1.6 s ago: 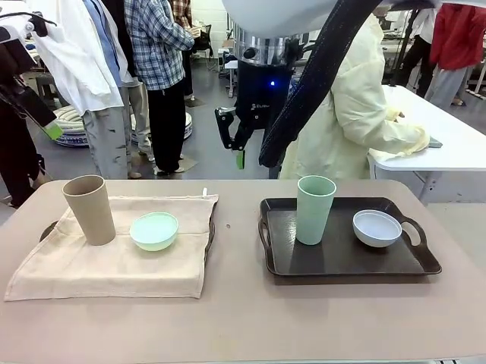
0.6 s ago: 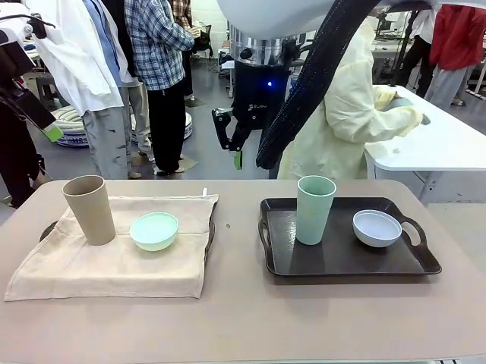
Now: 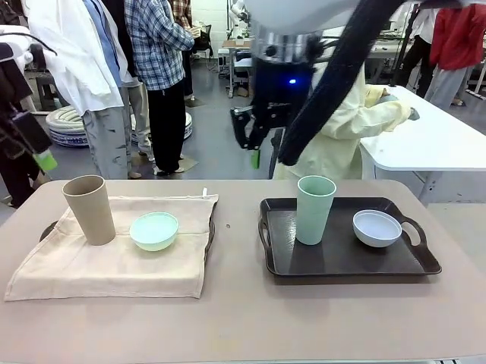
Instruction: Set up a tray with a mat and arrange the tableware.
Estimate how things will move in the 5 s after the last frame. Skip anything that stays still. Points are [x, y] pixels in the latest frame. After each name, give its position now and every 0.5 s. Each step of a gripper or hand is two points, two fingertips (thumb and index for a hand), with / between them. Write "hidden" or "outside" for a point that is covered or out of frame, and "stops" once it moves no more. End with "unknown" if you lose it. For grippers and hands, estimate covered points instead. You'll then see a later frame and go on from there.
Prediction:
blue cloth mat: [395, 108] [382, 116] [369, 124] [329, 124] [309, 130] [316, 141] [323, 152] [327, 153] [326, 153] [317, 149] [315, 142]
hand on the left: outside outside [359, 124]/[359, 130] [314, 121]/[314, 127] [286, 124]/[288, 131] [289, 133]/[291, 141] [294, 142]/[295, 149] [299, 142]/[299, 149] [298, 142]/[298, 149] [289, 140]/[289, 147] [286, 141]/[286, 148]
hand on the right: [384, 96]/[390, 97] [376, 102]/[383, 105] [368, 108]/[375, 113] [336, 109]/[342, 115] [322, 117]/[328, 121] [332, 129]/[339, 134] [342, 138]/[349, 144] [347, 141]/[353, 146] [345, 141]/[352, 146] [337, 137]/[344, 143] [333, 123]/[341, 129]
robot's left gripper: [50, 168]/[21, 155] [67, 158]/[40, 162] [61, 143]/[41, 169] [55, 138]/[36, 165] [51, 127]/[34, 161] [35, 111]/[31, 155] [21, 124]/[20, 167] [18, 121]/[18, 164] [18, 122]/[18, 165] [18, 122]/[18, 165] [21, 118]/[21, 161]
robot's right gripper: [287, 160]/[256, 165] [364, 154]/[331, 138] [456, 156]/[429, 127] [476, 164]/[446, 135] outside/[461, 134] outside outside stops

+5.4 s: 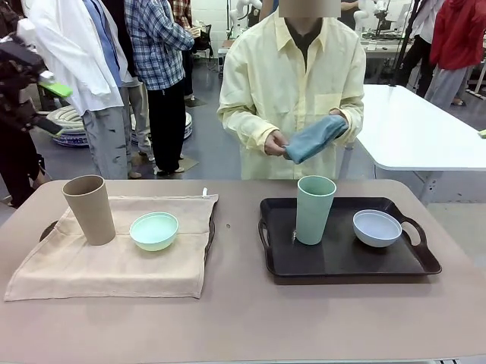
blue cloth mat: [315, 139] [309, 153] [309, 152] [310, 150] [311, 149] [310, 151] [304, 151] [313, 139] [309, 134] [297, 133] [286, 137]
hand on the left: [288, 145]/[287, 151] [306, 126]/[308, 137] [309, 115]/[314, 129] [308, 114]/[315, 125] [308, 111]/[312, 126] [302, 119]/[310, 130] [293, 125]/[298, 131] [262, 111]/[265, 117] [256, 102]/[259, 108] [265, 84]/[266, 92] [285, 79]/[284, 87]
hand on the right: [330, 114]/[339, 120] [315, 121]/[323, 129] [310, 115]/[317, 123] [315, 114]/[318, 123] [313, 114]/[316, 123] [308, 119]/[314, 126] [330, 118]/[327, 125] [368, 109]/[364, 116] [369, 115]/[366, 122] [349, 137]/[345, 144] [327, 120]/[325, 127]
robot's left gripper: [70, 99]/[62, 133] [146, 138]/[124, 139] [188, 168]/[168, 159] [193, 172]/[175, 164] [203, 174]/[188, 160] [256, 180]/[251, 157] [283, 185]/[280, 164] [279, 182]/[278, 163] [281, 185]/[280, 166] [278, 193]/[276, 174] [280, 208]/[279, 188]
robot's right gripper: outside/[482, 138] [461, 192]/[430, 166] [434, 220]/[400, 201] [431, 223]/[397, 204] [426, 220]/[393, 203] [422, 225]/[387, 213] [420, 223]/[385, 212] [419, 220]/[385, 210] [419, 220]/[385, 210] [411, 225]/[380, 219] [406, 230]/[375, 224]

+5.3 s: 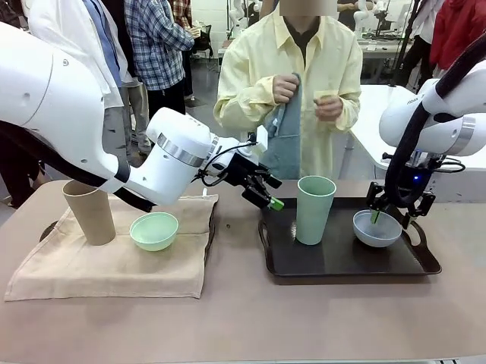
tall green cup: [314, 210] [314, 210] [314, 210] [314, 210] [315, 210] [316, 210] [317, 209] [317, 209] [320, 200] [333, 171] [346, 138]
pale lavender bowl: [377, 228] [377, 228] [377, 228] [377, 228] [377, 228] [377, 228] [376, 228] [371, 226] [369, 220] [383, 198] [412, 176]
blue cloth mat: [281, 139] [302, 144] [308, 138] [315, 132] [308, 133] [298, 135] [291, 137] [297, 139] [303, 142] [305, 149] [305, 149]
hand on the left: [298, 79]/[296, 87] [308, 86]/[305, 94] [300, 93]/[299, 101] [293, 100]/[292, 107] [295, 99]/[294, 106] [298, 96]/[297, 103] [302, 94]/[300, 100] [304, 91]/[302, 98] [306, 92]/[304, 99] [302, 98]/[301, 104] [276, 102]/[277, 108]
hand on the right: [316, 101]/[316, 108] [308, 92]/[305, 99] [322, 89]/[320, 96] [337, 86]/[336, 92] [331, 88]/[331, 94] [321, 91]/[320, 98] [313, 94]/[312, 100] [311, 95]/[310, 102] [312, 96]/[309, 104] [317, 100]/[315, 107] [346, 96]/[343, 103]
robot's left gripper: [282, 207]/[281, 187] [288, 216]/[288, 195] [298, 221]/[298, 200] [306, 224]/[306, 203] [313, 227]/[313, 206] [319, 229]/[319, 208] [320, 226]/[320, 207] [323, 220]/[323, 215] [320, 225]/[320, 206] [335, 182]/[332, 162] [353, 160]/[346, 138]
robot's right gripper: [405, 229]/[374, 223] [403, 226]/[373, 221] [404, 228]/[374, 223] [404, 229]/[374, 223] [404, 230]/[374, 224] [403, 231]/[374, 225] [396, 232]/[377, 229] [387, 232]/[385, 231] [387, 231]/[386, 231] [404, 203]/[403, 202] [441, 176]/[439, 175]

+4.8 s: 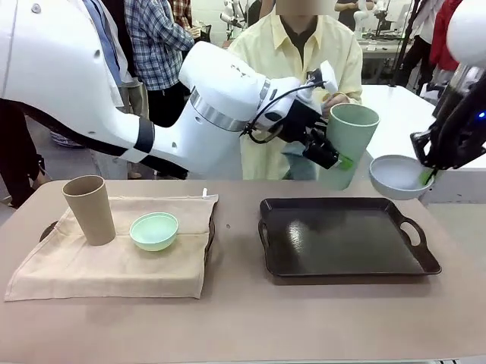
tall green cup: [347, 146] [343, 127] [342, 127] stops
pale lavender bowl: [401, 177] [430, 174] stops
blue cloth mat: [305, 155] [305, 140] [313, 148] [320, 157] [332, 178] [346, 217] [348, 251] stops
hand on the left: [295, 102]/[294, 108] [249, 101]/[251, 108] [252, 112]/[253, 120] [254, 123]/[255, 131] [259, 156]/[259, 164] [266, 214]/[264, 223] [265, 238]/[257, 256] [258, 197]/[253, 207] [260, 183]/[255, 189] [253, 168]/[253, 176] outside
hand on the right: [324, 104]/[323, 111] [377, 84]/[374, 92] [390, 101]/[386, 109] [403, 118]/[399, 126] [422, 152]/[420, 163] [445, 207]/[451, 223] [440, 243]/[467, 263] [384, 190]/[395, 198] [377, 181]/[388, 184] [370, 158]/[374, 165] outside
robot's left gripper: [351, 166]/[345, 144] [349, 147]/[339, 126] [345, 143]/[334, 124] stops
robot's right gripper: [426, 183]/[424, 183] [458, 180]/[456, 180] stops

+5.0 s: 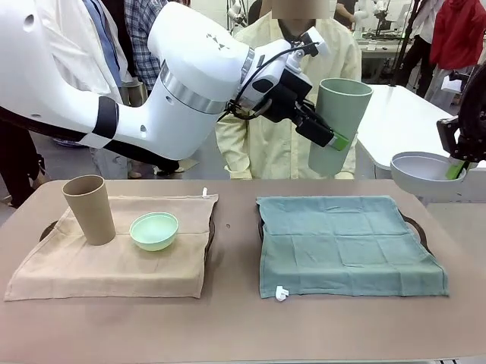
tall green cup: [339, 126] [327, 165] [319, 179] [311, 194] [310, 200] [311, 208] [311, 211] stops
pale lavender bowl: [428, 174] [384, 197] [376, 210] [368, 223] [367, 228] [364, 231] stops
robot's left gripper: [345, 144]/[334, 125] [334, 179]/[325, 161] [326, 203]/[323, 180] [314, 218]/[311, 197] [315, 218]/[312, 197] [316, 226]/[314, 205] [316, 227]/[313, 207] [314, 231]/[311, 211] [309, 233]/[306, 213] [282, 239]/[279, 219] [225, 211]/[216, 188]
robot's right gripper: [455, 181]/[453, 180] [409, 202]/[407, 202] [390, 223]/[388, 223] [388, 232]/[386, 232] [387, 233]/[386, 233] [384, 236]/[383, 236] [382, 239]/[381, 238] [391, 238]/[374, 235] [400, 237]/[378, 234] [429, 227]/[399, 224] [445, 216]/[406, 213]

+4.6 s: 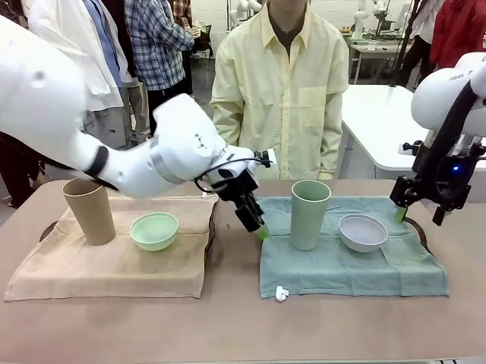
robot's left gripper: [272, 238]/[268, 218] [217, 203]/[205, 180] [195, 172]/[167, 152] [188, 145]/[155, 133] [191, 157]/[160, 142] [192, 155]/[160, 141] [181, 153]/[149, 140] [110, 129]/[79, 129] [68, 112]/[45, 129] [2, 106]/outside outside
robot's right gripper: [434, 226]/[400, 223] [448, 214]/[407, 210] [467, 178]/[421, 176] [476, 159]/[426, 157] [476, 159]/[427, 157] [476, 159]/[427, 157] [477, 159]/[427, 157] [482, 164]/[436, 154] outside/[453, 146] outside/[477, 147] outside/[484, 149]

